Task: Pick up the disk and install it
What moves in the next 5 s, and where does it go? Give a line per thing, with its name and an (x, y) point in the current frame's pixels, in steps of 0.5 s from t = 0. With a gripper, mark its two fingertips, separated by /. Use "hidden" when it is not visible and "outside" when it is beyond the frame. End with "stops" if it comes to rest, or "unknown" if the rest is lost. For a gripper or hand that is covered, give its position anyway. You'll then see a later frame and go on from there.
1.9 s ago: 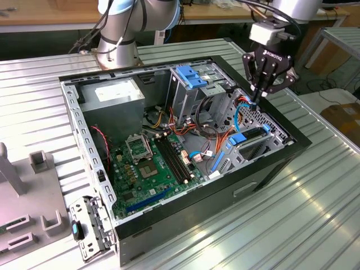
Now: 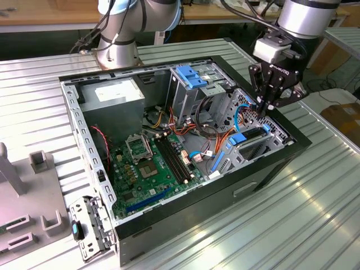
black SATA power connector with orange wires: (258, 116) (256, 119) (256, 122) (258, 124) (258, 125) stops
gripper: (262, 111)/(265, 113) (259, 114)/(261, 115) (261, 118)/(263, 120) (261, 119)/(263, 121) (259, 120)/(262, 122) (259, 121)/(261, 123) stops

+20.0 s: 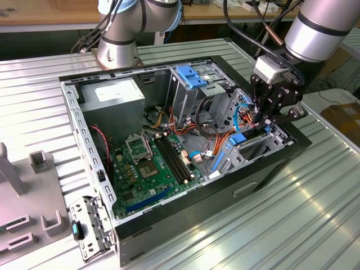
gripper: (258, 121)/(262, 125) (260, 123)/(260, 123) (260, 123)/(260, 123) (261, 122)/(261, 122) (265, 112)/(265, 112) (258, 101)/(258, 102) (255, 101)/(255, 101) (256, 103)/(259, 106) (255, 104)/(262, 109) (252, 103)/(259, 108) (252, 106)/(259, 111)

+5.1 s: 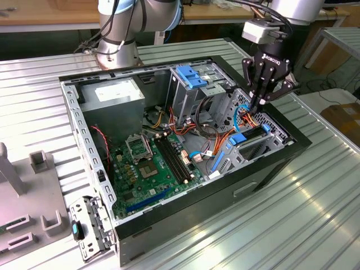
blue SATA data cable connector: (252, 110) (253, 112) (254, 115) (254, 117) (254, 120) (255, 122) (254, 124) (253, 124) (251, 125) stops
gripper: (254, 107)/(258, 110) (255, 109)/(257, 111) (255, 112)/(257, 114) (256, 113)/(258, 115) (255, 116)/(257, 117) (258, 121)/(260, 123) (257, 123)/(259, 125) (255, 122)/(257, 125) stops

